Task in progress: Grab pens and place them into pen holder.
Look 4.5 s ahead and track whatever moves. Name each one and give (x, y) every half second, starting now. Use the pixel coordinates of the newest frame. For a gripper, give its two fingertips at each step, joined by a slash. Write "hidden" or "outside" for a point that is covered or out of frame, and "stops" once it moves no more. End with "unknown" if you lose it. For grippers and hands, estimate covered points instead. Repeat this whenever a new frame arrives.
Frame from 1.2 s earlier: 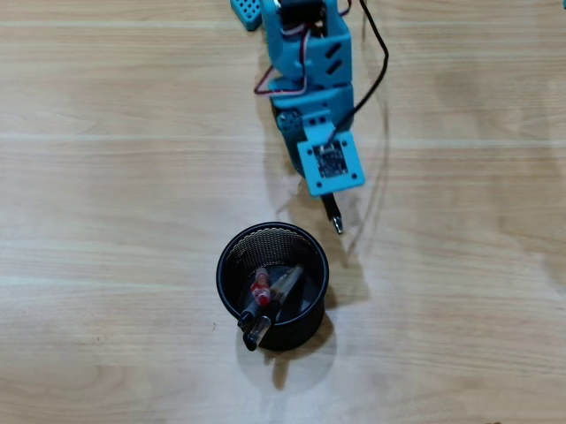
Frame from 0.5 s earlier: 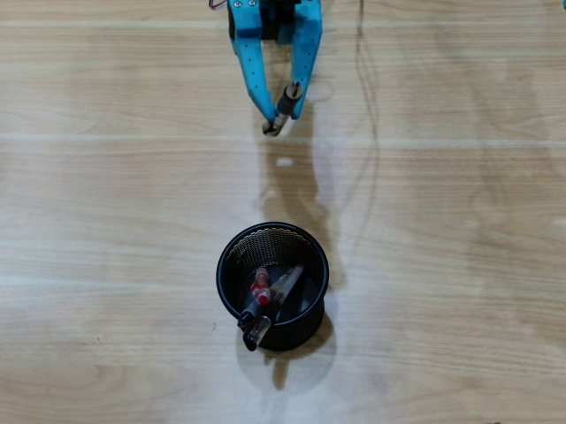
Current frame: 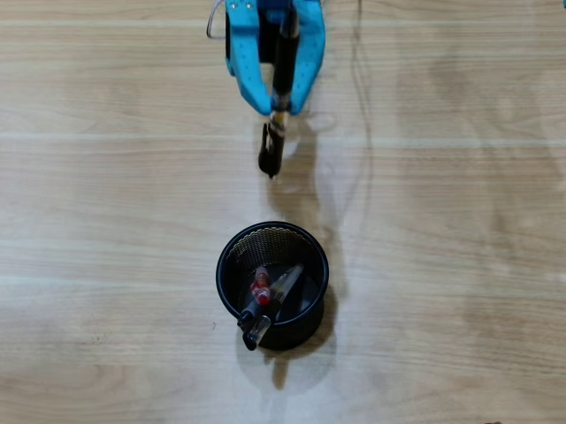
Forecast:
black pen with silver tip: (280, 95) (276, 233) (288, 252) (300, 270) stops
blue robot gripper: (267, 113)/(294, 113) (265, 238)/(289, 237) (264, 242)/(284, 242) (263, 246)/(280, 246) (268, 162)/(277, 165) (272, 117)/(277, 117) (271, 107)/(274, 106) stops

